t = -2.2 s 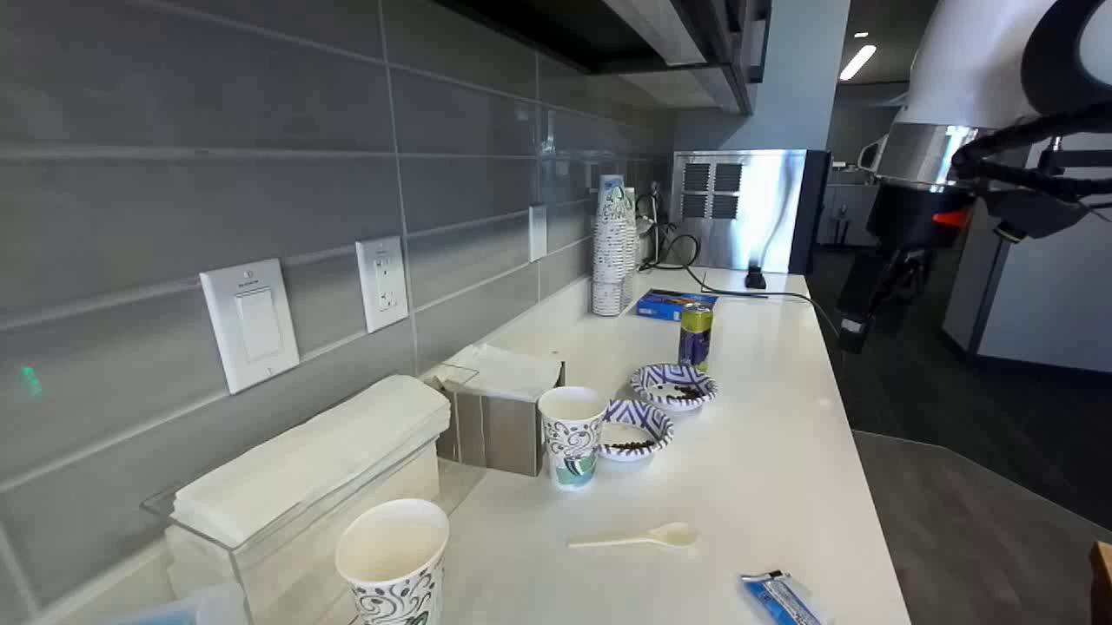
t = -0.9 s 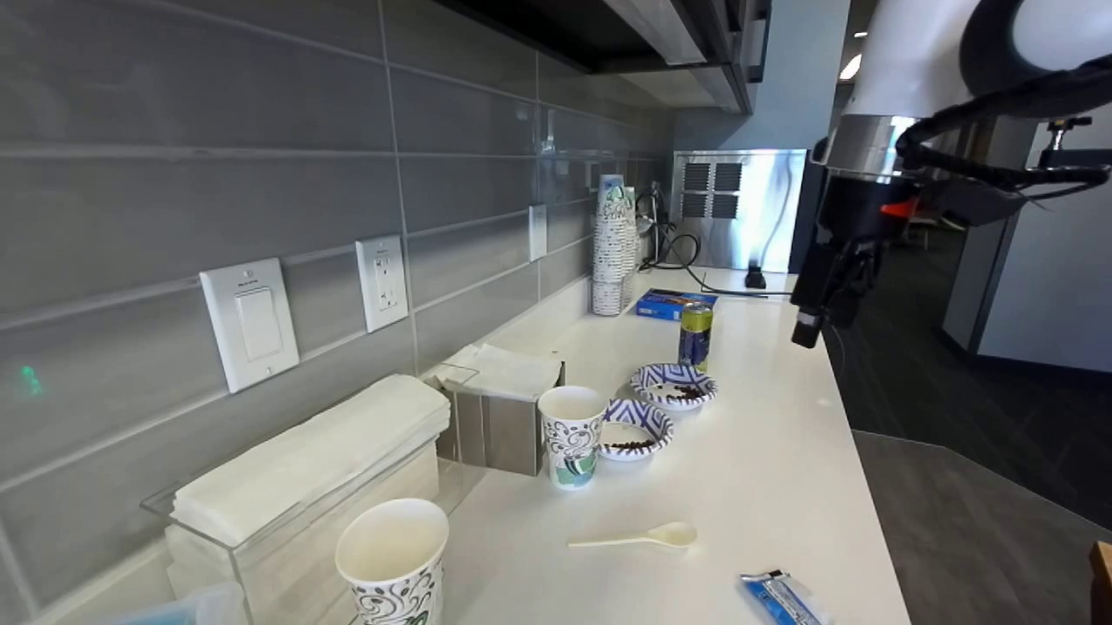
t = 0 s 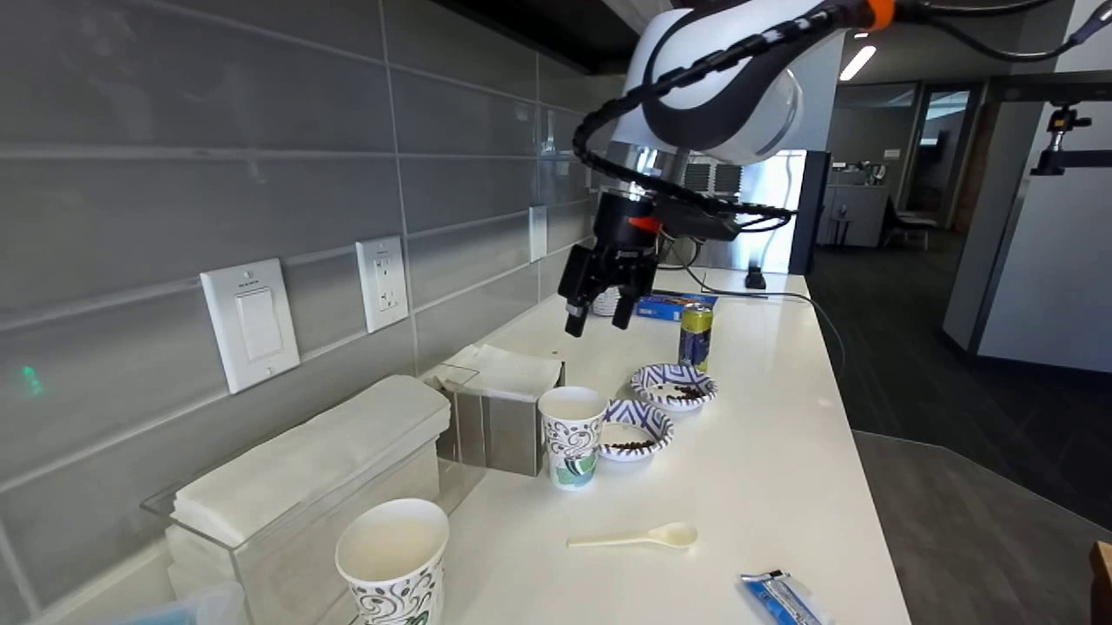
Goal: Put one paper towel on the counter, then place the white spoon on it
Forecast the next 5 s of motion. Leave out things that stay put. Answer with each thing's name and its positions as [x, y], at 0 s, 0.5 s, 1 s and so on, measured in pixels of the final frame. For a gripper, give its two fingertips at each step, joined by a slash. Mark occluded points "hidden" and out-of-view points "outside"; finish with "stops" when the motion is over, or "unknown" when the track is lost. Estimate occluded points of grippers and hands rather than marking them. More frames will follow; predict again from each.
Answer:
gripper: [621, 327]/[579, 335] [573, 342]/[531, 353] [569, 339]/[528, 349] [564, 341]/[526, 357] [557, 356]/[527, 376] [547, 364]/[525, 381] [538, 364]/[518, 379] [528, 365]/[509, 381] [522, 370]/[506, 384] [516, 373]/[509, 379] [512, 368]/[504, 375]

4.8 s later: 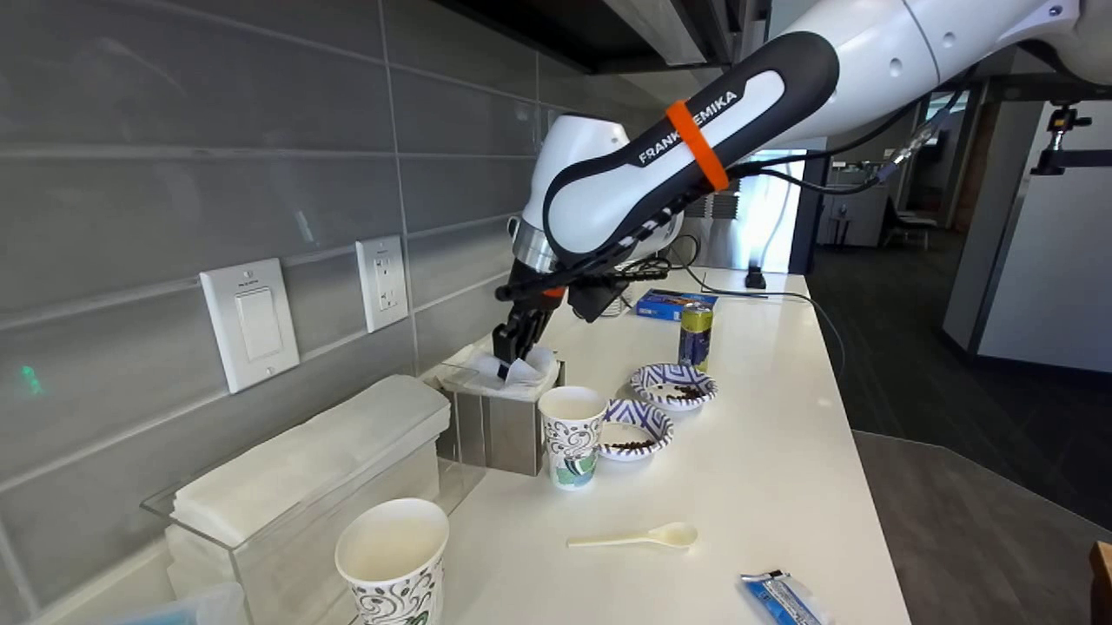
white paper towel: [506, 368] [496, 365] [489, 358] [508, 352] [543, 365] [570, 407] [595, 459] [628, 536] [638, 577] [626, 579] [622, 580]
gripper: [514, 370]/[506, 378] [508, 367]/[503, 372] [504, 357]/[498, 363] [513, 346]/[512, 347] [561, 355]/[560, 355] [578, 369]/[577, 369] [600, 429]/[600, 430] [653, 523]/[653, 524] [656, 501]/[656, 528] [672, 479]/[684, 527] [662, 480]/[675, 531]

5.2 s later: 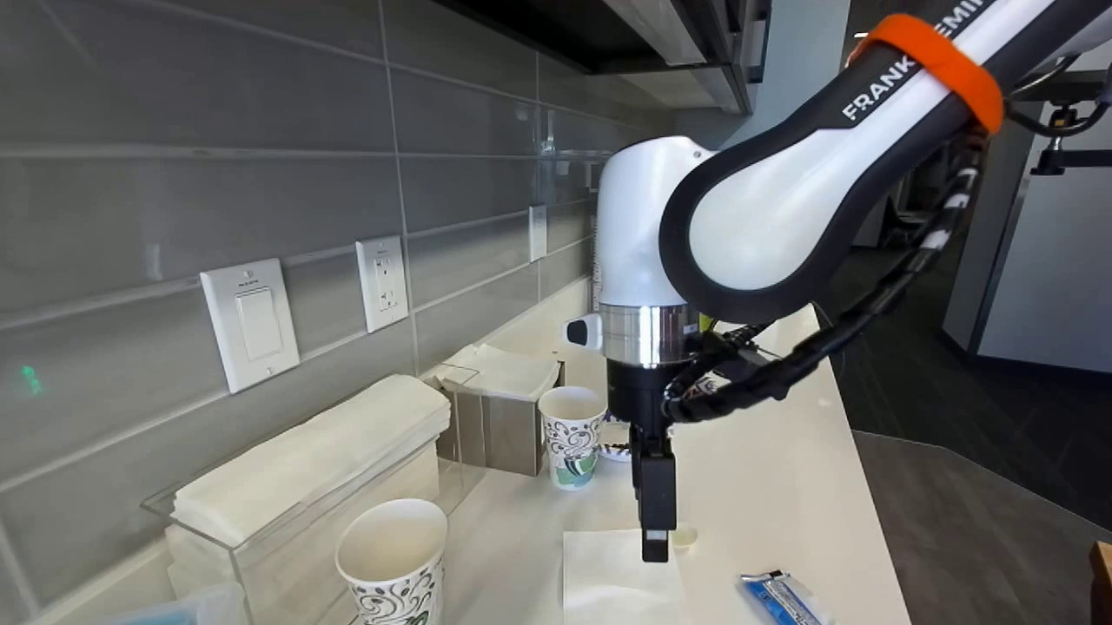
white paper towel: [622, 580] [622, 580] [621, 583] [620, 586] [618, 592] [615, 603] stops
white plastic spoon: [639, 538] [639, 538] [639, 538] [639, 538] [639, 538] [639, 538] [639, 538] [639, 538] [639, 538] [637, 537] [615, 539]
gripper: [646, 498]/[656, 554] [622, 524]/[625, 589] [624, 533]/[637, 605] [602, 542]/[616, 617] [596, 553]/outside [591, 569]/outside [591, 526]/[606, 604] [626, 495]/[634, 536] [629, 513]/[634, 539] [628, 527]/[633, 551] [610, 520]/[612, 530]

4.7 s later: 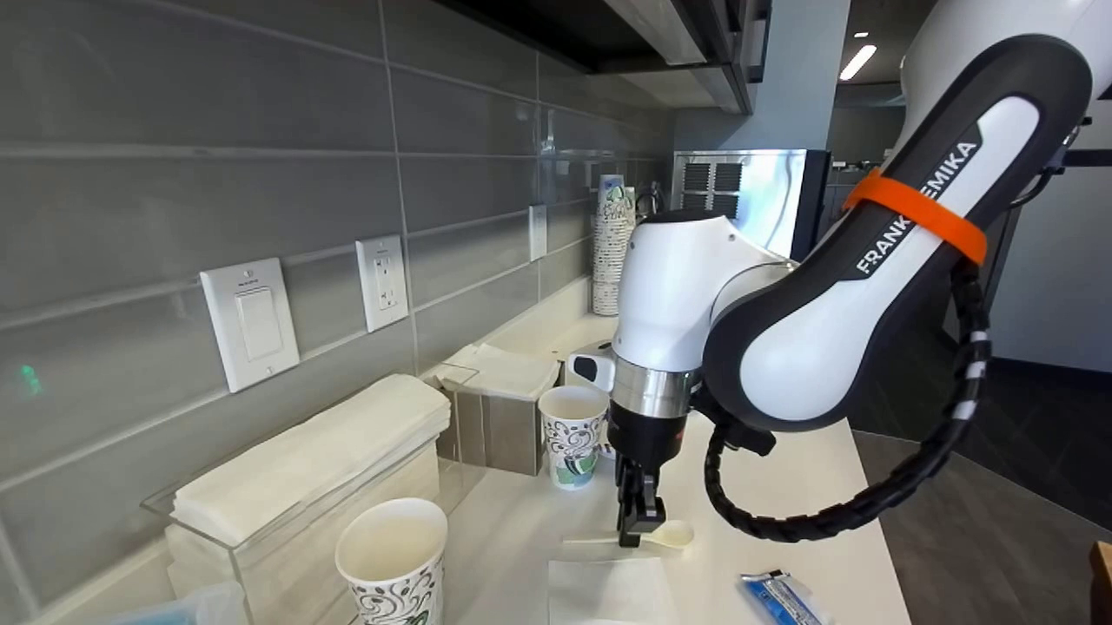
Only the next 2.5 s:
white plastic spoon: [634, 536] [598, 541] [578, 585] [575, 604] stops
gripper: [626, 533]/[628, 542] [590, 532]/[592, 542] [565, 579]/[568, 590] [562, 567]/[571, 604] [646, 486]/[679, 553] [772, 392]/[811, 443]

